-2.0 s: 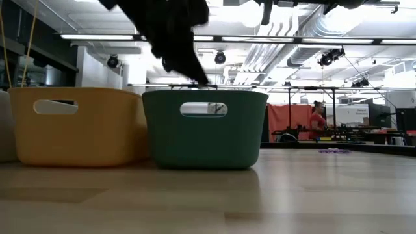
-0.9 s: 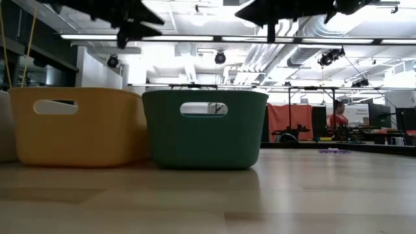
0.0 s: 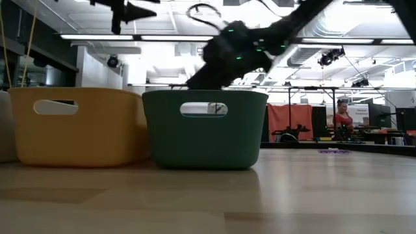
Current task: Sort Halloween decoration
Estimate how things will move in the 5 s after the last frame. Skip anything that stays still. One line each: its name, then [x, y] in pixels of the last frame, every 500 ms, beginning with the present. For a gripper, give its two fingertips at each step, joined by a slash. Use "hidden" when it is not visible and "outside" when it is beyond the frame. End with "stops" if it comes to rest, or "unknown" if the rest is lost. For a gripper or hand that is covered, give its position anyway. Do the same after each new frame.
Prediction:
green plastic basket: [205, 129] [205, 124] [216, 116] [234, 129] [235, 131] [235, 131] [235, 130] [235, 130] [230, 127] [230, 127] [227, 123]
robot's left gripper: [157, 14]/[160, 4] [151, 4]/outside [152, 2]/outside outside outside stops
robot's right gripper: [186, 85]/[186, 92] [158, 131]/[161, 134] [157, 153]/[159, 154] [152, 144]/[152, 144] [152, 119]/[152, 119] [204, 104]/[204, 104] [223, 112]/[223, 112] [237, 124]/[237, 124] [216, 98]/[216, 98] [168, 100]/[168, 101] [166, 138]/[170, 140]

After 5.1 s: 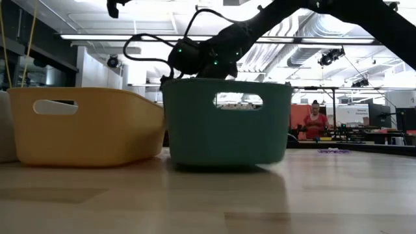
green plastic basket: [227, 122] [223, 128] [223, 128] [228, 127] [239, 126] stops
yellow plastic basket: [88, 127] [88, 127] [88, 127] [83, 126] [75, 125] stops
robot's right gripper: [166, 142]/[170, 142] [158, 128]/[162, 131] [180, 140]/[186, 139] [175, 146]/[181, 144] [168, 144]/[174, 144] [164, 142]/[169, 143] [169, 155]/[174, 154] [174, 154]/[174, 154] [187, 129]/[187, 129] [192, 111]/[193, 112] [206, 133]/[213, 135]

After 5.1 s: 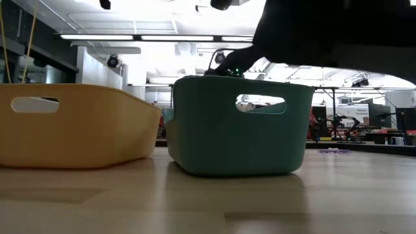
robot's left gripper: outside outside outside outside outside outside [191, 27]/[194, 18] [208, 42]/[208, 41] [210, 39]/[210, 39] stops
robot's right gripper: [208, 136]/[215, 138] [200, 131]/[201, 131] [201, 138]/[201, 138] [208, 145]/[208, 145] [229, 139]/[229, 139] [281, 122]/[281, 122] [286, 97]/[286, 97] [273, 117]/[276, 120] [274, 140]/[278, 142] [276, 147]/[278, 147] [278, 150]/[280, 150]

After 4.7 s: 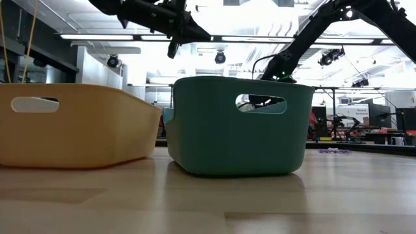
robot's left gripper: [210, 39]/[210, 39] [210, 39]/[210, 39] [210, 39]/[210, 39] [210, 39]/[210, 39] [200, 44]/[200, 44] [179, 23]/[179, 23] [178, 21]/[178, 21] [179, 21]/[179, 21] [179, 22]/[179, 22] [178, 22]/[178, 22] [177, 26]/[177, 26]
robot's right gripper: [279, 150]/[281, 149] [278, 150]/[279, 150] [280, 150]/[280, 150] [280, 150]/[280, 150] [272, 135]/[272, 135] [238, 64]/[238, 64] [207, 6]/[207, 6] [228, 54]/[228, 54] [229, 122]/[228, 122] [228, 120]/[224, 121] [237, 81]/[225, 86]

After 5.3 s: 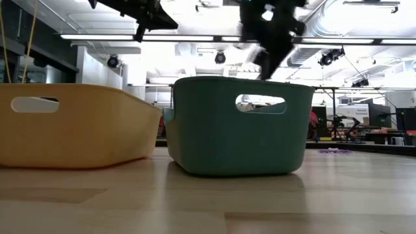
small pale pink decoration: [333, 150] [333, 150] [333, 150] [333, 150] [333, 150] [333, 150] [333, 150] [333, 150] [331, 147] hidden [248, 54]
robot's right gripper: [270, 79]/[264, 85] [303, 107]/[306, 110] [299, 107]/[305, 106] [340, 136]/[344, 135] [333, 145]/[335, 144] [334, 151]/[335, 150] [334, 151]/[334, 151] [334, 151]/[334, 151] [317, 132]/[317, 132] [251, 82]/[251, 82] [228, 40]/[228, 40]

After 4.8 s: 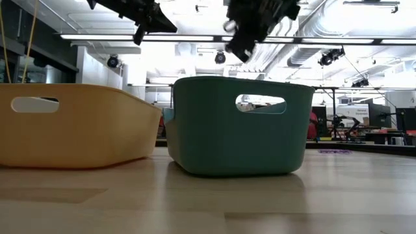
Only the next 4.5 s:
robot's left gripper: [175, 31]/[175, 31] [175, 31]/[175, 31] [175, 31]/[175, 31] [175, 31]/[175, 31] [176, 30]/[176, 30] [191, 18]/[191, 18] [186, 29]/[186, 29] [121, 98]/[127, 95] [97, 133]/[108, 133] [100, 151]/[111, 152]
robot's right gripper: [229, 50]/[229, 50] [228, 55]/[228, 55] [234, 111]/[234, 111] [245, 104]/[231, 110] [299, 78]/[290, 83] [274, 37]/[272, 44] [258, 35]/[257, 43] [254, 48]/[254, 55] [251, 58]/[252, 65] [251, 59]/[252, 65]

